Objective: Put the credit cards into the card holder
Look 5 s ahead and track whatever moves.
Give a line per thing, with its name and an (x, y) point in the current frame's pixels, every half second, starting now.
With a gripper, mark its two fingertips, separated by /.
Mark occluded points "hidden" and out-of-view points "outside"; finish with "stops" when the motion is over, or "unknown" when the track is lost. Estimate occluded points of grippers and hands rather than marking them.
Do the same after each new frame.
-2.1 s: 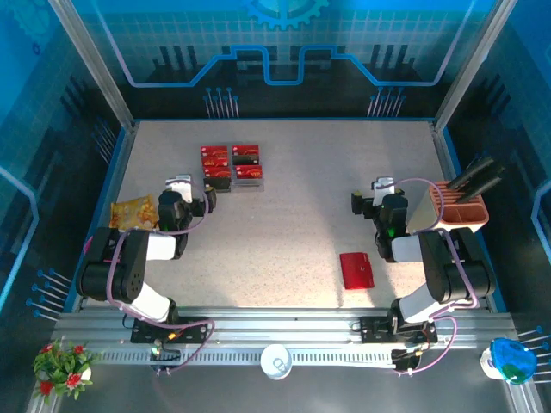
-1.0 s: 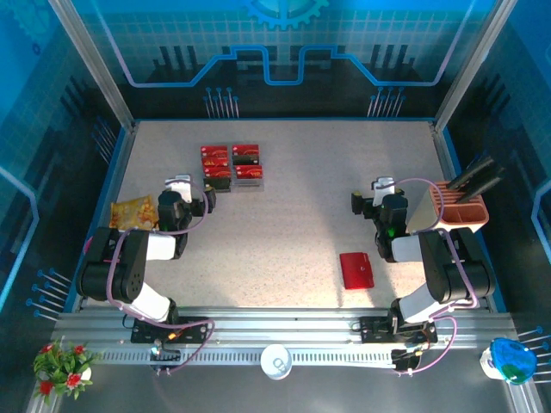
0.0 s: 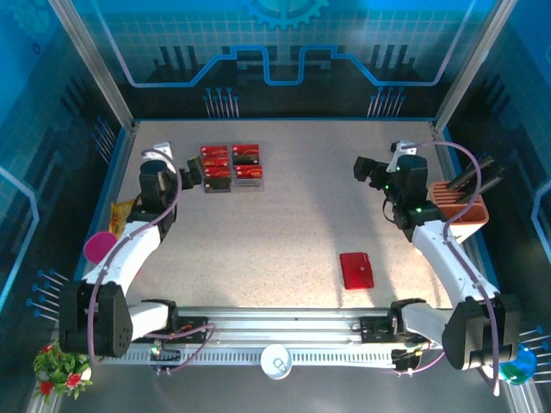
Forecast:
red card holder wallet: (356, 270) (356, 270) (356, 270) (356, 270) (356, 270) (356, 270) (351, 265) (331, 246) stops
robot's left gripper: (163, 164)/(194, 159) (166, 177)/(194, 164) (178, 188)/(205, 174) (205, 202)/(233, 193) (228, 221)/(256, 215) (235, 219)/(264, 214) (236, 218)/(265, 214) (237, 216)/(266, 212) (238, 215)/(267, 212) stops
robot's right gripper: (362, 160)/(392, 166) (335, 182)/(359, 189) (337, 222)/(365, 223) (346, 249)/(371, 252) (352, 262)/(376, 269) (352, 272)/(378, 280) (336, 267)/(360, 277) (308, 236)/(329, 245) (330, 262)/(344, 269) (328, 258)/(338, 265) (327, 259)/(338, 266)

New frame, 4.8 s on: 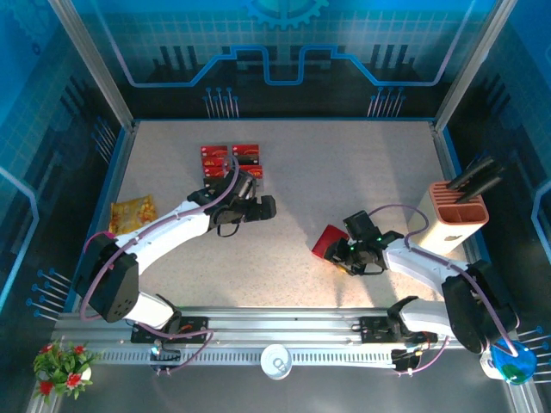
red card holder wallet: (331, 244) (331, 244) (330, 242) (328, 239) (326, 237) (326, 237) (325, 236) (324, 235) stops
robot's right gripper: (327, 259)/(338, 266) (329, 259)/(338, 266) (329, 256)/(337, 262) (329, 252)/(332, 254) (327, 239)/(327, 239) (332, 232)/(342, 241) (333, 233)/(343, 242) (328, 228)/(338, 237) (330, 231)/(340, 240) (330, 234)/(339, 242) (329, 235)/(336, 242)

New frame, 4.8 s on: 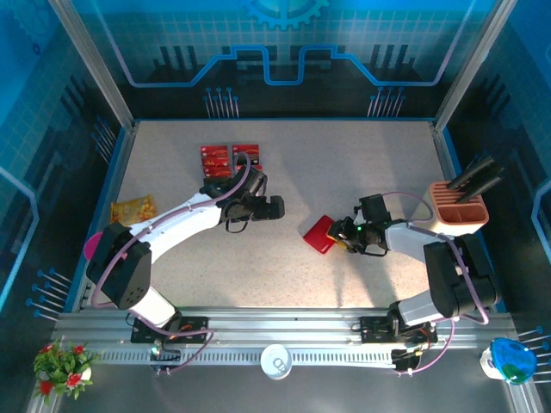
red card holder wallet: (323, 234) (318, 228) (312, 221) (299, 207) (276, 179) (263, 168) (260, 168) (263, 172) (267, 177) (270, 183) (269, 187)
robot's left gripper: (249, 214)/(278, 211) (249, 212)/(279, 210) (249, 212)/(279, 210) (241, 199)/(269, 191) (244, 170)/(265, 156) (248, 160)/(261, 146) (254, 160)/(261, 150) (258, 158)/(259, 157) (262, 164)/(263, 163) (265, 171)/(267, 170) (265, 174)/(266, 173)
robot's right gripper: (329, 235)/(337, 242) (329, 236)/(334, 241) (325, 226)/(325, 226) (315, 203)/(315, 203) (292, 171)/(292, 172) (278, 167)/(278, 167) (276, 167)/(277, 167) (278, 171)/(281, 177) (283, 171)/(297, 173) (275, 183)/(290, 183) (271, 186)/(285, 186)

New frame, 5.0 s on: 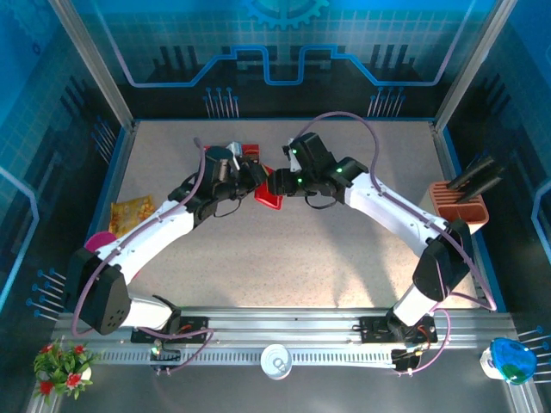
red card holder wallet: (269, 187) (273, 191) (280, 178) (287, 163) (287, 162) (287, 162) (287, 161) stops
robot's left gripper: (265, 174)/(266, 173) (269, 182)/(270, 181) (275, 163)/(276, 162) (279, 149)/(279, 148) stops
robot's right gripper: (271, 187)/(285, 186) (280, 196)/(291, 195) (321, 198)/(332, 200) (302, 166)/(311, 174) (299, 164)/(304, 172) (300, 168)/(304, 176) (304, 166)/(306, 173) (302, 161)/(303, 168) (300, 160)/(300, 168) (298, 159)/(298, 164) (296, 157)/(296, 162)

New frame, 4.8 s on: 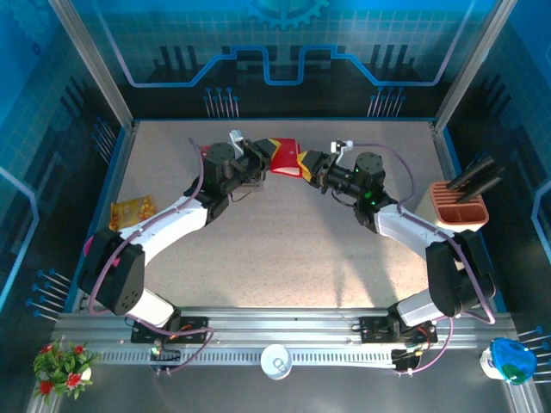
red card holder wallet: (285, 157) (286, 158) (288, 158) (288, 158) (287, 158) (288, 160) (292, 170) (294, 178) (293, 181) (285, 194) (276, 219)
robot's left gripper: (279, 146)/(279, 145) (280, 149)/(280, 147) (280, 149)/(280, 147) (280, 149)/(280, 147) (279, 149)/(280, 148) (273, 160)/(277, 136) (273, 127)/(299, 114) (276, 167)/(308, 168) (259, 177)/(291, 180) (240, 193)/(272, 194) (230, 216)/(260, 220)
robot's right gripper: (296, 159)/(296, 164) (295, 156)/(295, 161) (296, 158)/(296, 164) (301, 160)/(301, 166) (299, 160)/(299, 164) (301, 164)/(301, 164) (304, 175)/(304, 175) (305, 179)/(305, 180) (305, 182)/(305, 182) (300, 193)/(300, 193) (292, 220)/(292, 220)

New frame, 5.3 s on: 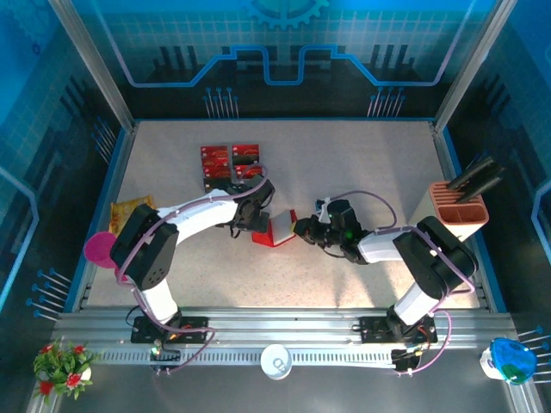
robot's left gripper: (228, 221)/(257, 226) (225, 221)/(255, 227) (226, 219)/(255, 226) (226, 221)/(255, 228) (224, 222)/(253, 226) (256, 199)/(285, 192) (283, 210)/(309, 201) (257, 233)/(284, 226) (255, 229)/(282, 223) (220, 183)/(244, 168) (189, 179)/(209, 160)
robot's right gripper: (292, 228)/(293, 229) (299, 223)/(307, 227) (286, 219)/(291, 221) (301, 225)/(304, 226) (307, 234)/(309, 235) (308, 236)/(310, 236) (308, 236)/(310, 236) (308, 237)/(310, 238) (308, 239)/(309, 239) (307, 232)/(308, 232) (306, 229)/(309, 229)

